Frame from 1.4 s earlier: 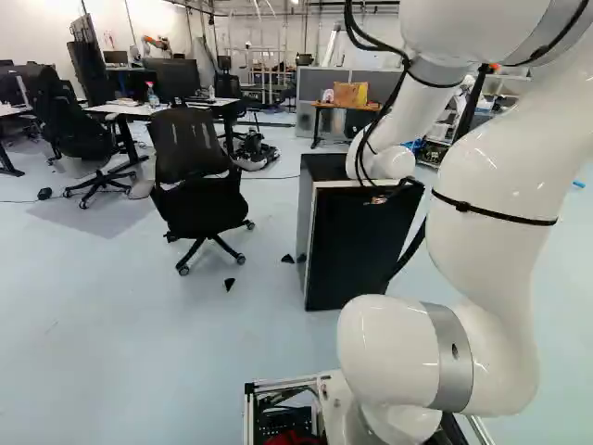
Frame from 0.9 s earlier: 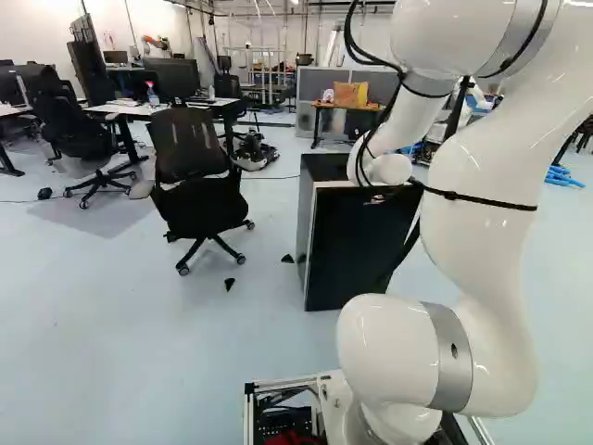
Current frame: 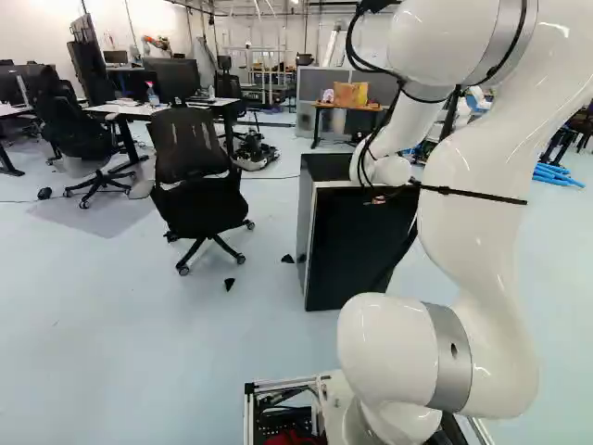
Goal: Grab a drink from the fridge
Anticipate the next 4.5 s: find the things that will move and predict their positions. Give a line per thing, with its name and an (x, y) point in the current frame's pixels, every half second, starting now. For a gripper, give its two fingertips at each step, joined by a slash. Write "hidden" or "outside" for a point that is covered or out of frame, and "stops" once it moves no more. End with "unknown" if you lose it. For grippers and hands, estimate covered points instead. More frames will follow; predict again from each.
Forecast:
robot's right gripper: (349, 168)/(372, 167) (354, 164)/(367, 163) (356, 155)/(369, 155) (356, 152)/(369, 152) (351, 154)/(364, 154) (342, 159)/(356, 159) (331, 170)/(345, 170) (323, 185)/(337, 184) (319, 196)/(334, 195) (317, 201)/(333, 200)

